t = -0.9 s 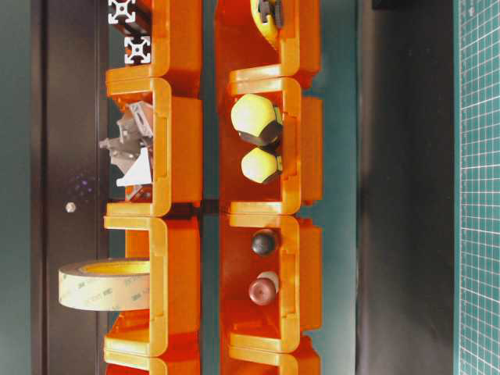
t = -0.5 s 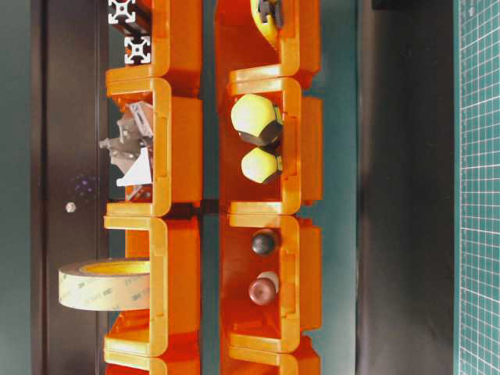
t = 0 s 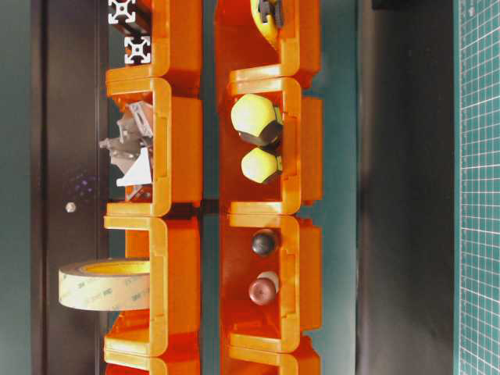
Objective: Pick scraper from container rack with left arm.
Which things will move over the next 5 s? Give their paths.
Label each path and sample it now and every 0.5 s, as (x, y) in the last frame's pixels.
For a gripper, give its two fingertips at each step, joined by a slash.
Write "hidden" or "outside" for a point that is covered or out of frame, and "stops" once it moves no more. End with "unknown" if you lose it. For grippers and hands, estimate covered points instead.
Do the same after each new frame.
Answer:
scraper with wooden handle: hidden hidden hidden hidden hidden hidden hidden hidden hidden (198, 343) (280, 267)

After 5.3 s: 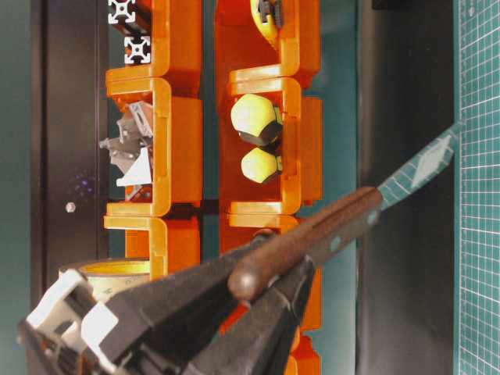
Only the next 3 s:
scraper with wooden handle: (339, 219) (384, 191) (414, 198) (450, 194) (495, 148) (493, 151) (491, 155)
black robot gripper: (291, 232)/(314, 258) (329, 200)/(360, 225) (334, 201)/(402, 230) (373, 243)/(454, 258) (441, 325)/(495, 319) outside outside

